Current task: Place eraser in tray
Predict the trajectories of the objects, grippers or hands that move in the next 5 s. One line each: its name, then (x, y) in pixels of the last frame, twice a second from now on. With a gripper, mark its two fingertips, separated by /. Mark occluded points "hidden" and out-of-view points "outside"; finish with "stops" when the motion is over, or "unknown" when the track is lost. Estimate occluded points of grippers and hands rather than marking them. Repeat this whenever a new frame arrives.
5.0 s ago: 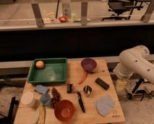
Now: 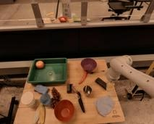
robot's right gripper: (107, 89)/(104, 74) (105, 90)/(102, 76) (105, 90)/(102, 76) (104, 89)/(102, 76) (104, 89)/(102, 76) (105, 88)/(103, 75) (104, 87)/(103, 75) (104, 89)/(102, 76) (104, 88)/(102, 78) (103, 83)/(103, 82) (103, 83)/(103, 82)

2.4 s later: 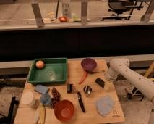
black rectangular eraser: (102, 84) (102, 84) (102, 84) (102, 84) (102, 83) (101, 83) (99, 81) (95, 80) (92, 78) (88, 77) (85, 75)
robot's right gripper: (105, 88)/(103, 75) (104, 88)/(103, 75) (104, 88)/(102, 75) (104, 89)/(102, 77) (103, 84)/(102, 82) (103, 83)/(103, 82) (104, 82)/(104, 81) (106, 78)/(105, 77) (102, 76)/(102, 75) (100, 74)/(99, 73) (94, 72)/(94, 71)

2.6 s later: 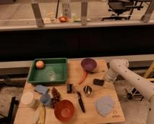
black rectangular eraser: (101, 83) (98, 81) (94, 79) (91, 78) (87, 76) (84, 75) (80, 73) (77, 71) (73, 70) (70, 68) (66, 66)
robot's right gripper: (103, 83)/(103, 82) (105, 80)/(104, 80) (106, 77)/(106, 77) (101, 75)/(101, 74) (98, 74)/(98, 73) (94, 72)/(93, 71) (89, 70)/(89, 70) (85, 69)/(84, 68) (79, 68)/(78, 67) (74, 67)/(73, 66) (69, 65)/(69, 65)

